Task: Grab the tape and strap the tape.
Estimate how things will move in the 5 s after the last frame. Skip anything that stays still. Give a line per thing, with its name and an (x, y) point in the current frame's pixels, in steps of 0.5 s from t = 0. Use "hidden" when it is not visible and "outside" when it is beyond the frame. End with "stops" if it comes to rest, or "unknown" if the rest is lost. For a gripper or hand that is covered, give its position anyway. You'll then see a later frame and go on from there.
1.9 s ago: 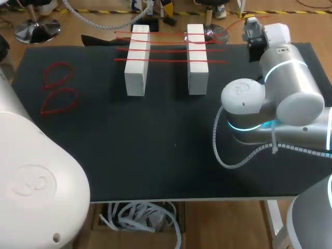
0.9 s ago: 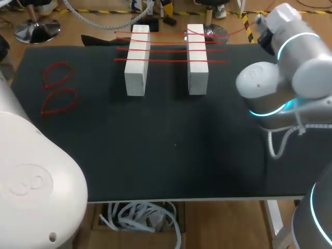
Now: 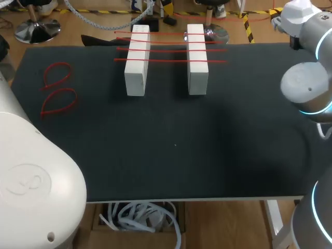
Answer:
red zip tie: (233, 19) (230, 22) (226, 25) (223, 27) (222, 27) (221, 26) (220, 25) (215, 28) (202, 29) (187, 26) (173, 26)
robot's right gripper: (274, 13) (275, 13) (268, 13) (252, 9) (250, 9) (250, 5) (249, 5) (243, 6) (226, 9) (218, 7) (208, 3)

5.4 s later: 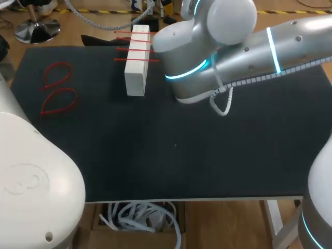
robot's right gripper: (201, 6) (196, 7) (192, 8) (191, 9) (191, 9) (191, 8) (191, 8) (191, 8) (194, 7) (199, 8) (193, 10)

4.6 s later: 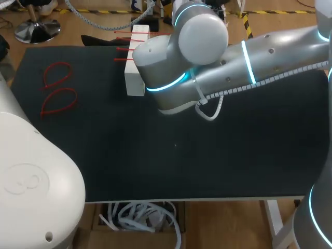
robot's right gripper: (198, 8) (193, 11) (195, 9) (192, 10) (194, 10) (192, 10) (192, 11) (193, 9) stops

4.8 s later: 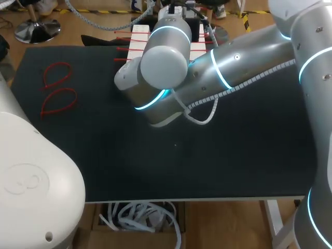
robot's right gripper: (193, 8) (193, 8) (193, 8) (192, 8) (190, 9) (191, 8) (187, 8) (186, 11) (184, 10) stops

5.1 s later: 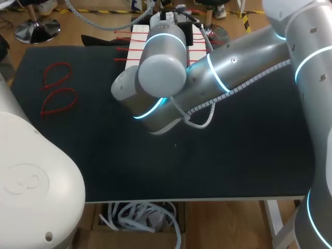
red zip tie: (198, 21) (198, 21) (198, 21) (198, 21) hidden hidden hidden hidden (197, 20) (198, 20) (190, 21)
robot's right gripper: (183, 11) (182, 11) (180, 11) (180, 11) (181, 12) (180, 12) (181, 11) (183, 11) (194, 17) (245, 21) (267, 22)

